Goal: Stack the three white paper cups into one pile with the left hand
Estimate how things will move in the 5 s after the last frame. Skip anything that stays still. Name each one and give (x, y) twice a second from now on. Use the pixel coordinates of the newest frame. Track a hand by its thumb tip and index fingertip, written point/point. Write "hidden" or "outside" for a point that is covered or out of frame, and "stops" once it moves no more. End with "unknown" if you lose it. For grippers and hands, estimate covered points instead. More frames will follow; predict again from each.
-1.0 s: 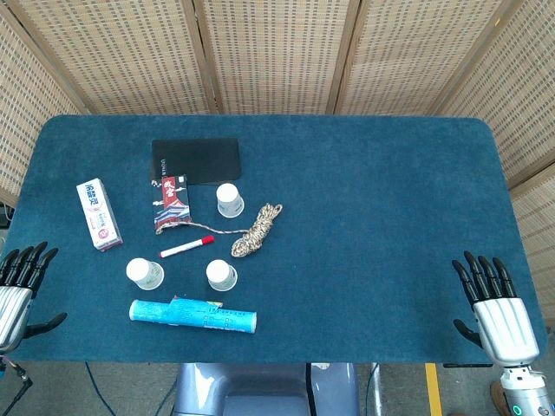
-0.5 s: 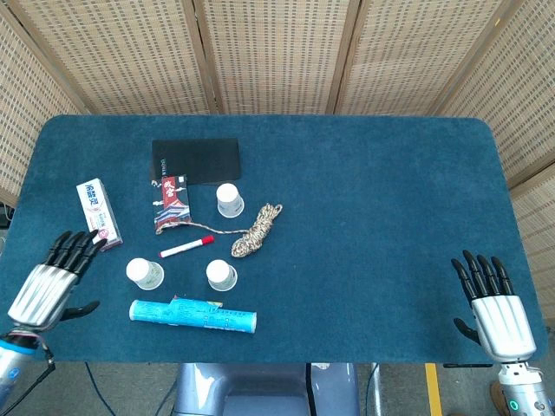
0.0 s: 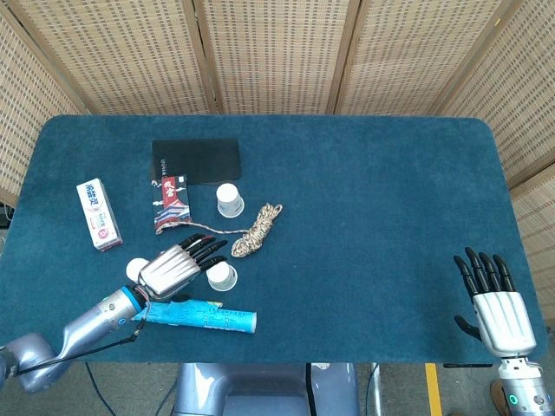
white paper cup: (221, 275) (221, 275) (217, 271) (160, 250) (127, 263) (127, 263) (138, 266) (144, 273) stops
left robot hand: (190, 297)/(227, 258) (206, 287)/(232, 257) (202, 282)/(225, 257) (150, 263)/(161, 236) (119, 273)/(128, 246) (117, 274)/(128, 246) (120, 277)/(143, 231) (141, 260)/(162, 199) (185, 233)/(202, 174) (216, 213)/(230, 166) (228, 210)/(238, 178)
right robot hand: (455, 316)/(455, 257) (455, 315)/(455, 256) (456, 315)/(456, 256) (451, 319)/(451, 259) (451, 322)/(449, 262) (453, 321)/(452, 260) (453, 321)/(453, 260) (452, 319)/(452, 258) (458, 312)/(460, 251) (471, 303)/(479, 242) (476, 301)/(486, 240)

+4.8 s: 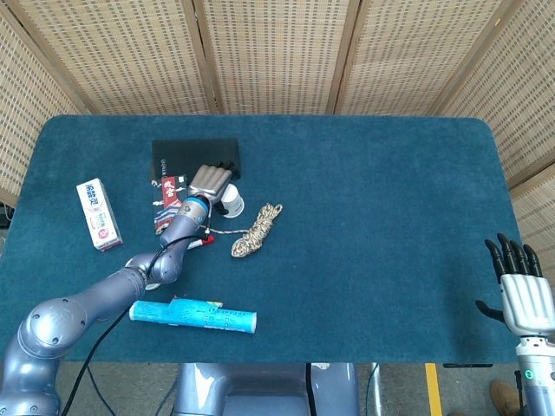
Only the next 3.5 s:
white paper cup: (230, 200) (231, 197) (200, 204) (146, 244) (129, 261) (131, 265) (137, 269) (141, 272)
left robot hand: (227, 212)/(238, 177) (229, 207)/(237, 180) (199, 214)/(207, 190) (145, 254)/(153, 230) (127, 271)/(135, 249) (125, 279)/(141, 246) (115, 280)/(134, 229) (107, 278)/(123, 215)
right robot hand: (476, 301)/(486, 240) (476, 301)/(486, 240) (468, 306)/(475, 245) (459, 312)/(461, 251) stops

